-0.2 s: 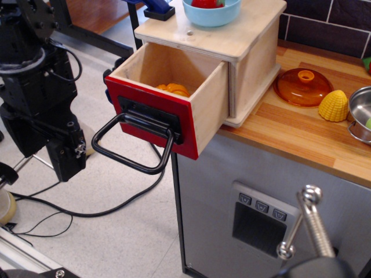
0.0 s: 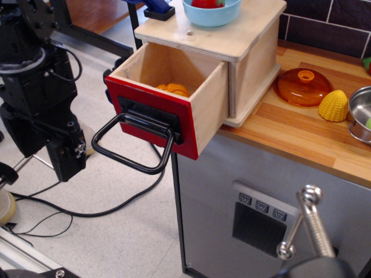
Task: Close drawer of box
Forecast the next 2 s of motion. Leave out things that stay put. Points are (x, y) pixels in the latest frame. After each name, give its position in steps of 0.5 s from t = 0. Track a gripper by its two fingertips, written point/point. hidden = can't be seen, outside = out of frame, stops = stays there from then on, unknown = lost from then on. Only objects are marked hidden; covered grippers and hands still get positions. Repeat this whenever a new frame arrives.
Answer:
wooden drawer with red front: (165, 101) (165, 101) (165, 101) (172, 95) (181, 85)
black robot gripper: (30, 155)/(68, 178) (52, 136)/(91, 156) (81, 110)/(119, 127) (108, 87)/(145, 101) (128, 75)/(167, 86)

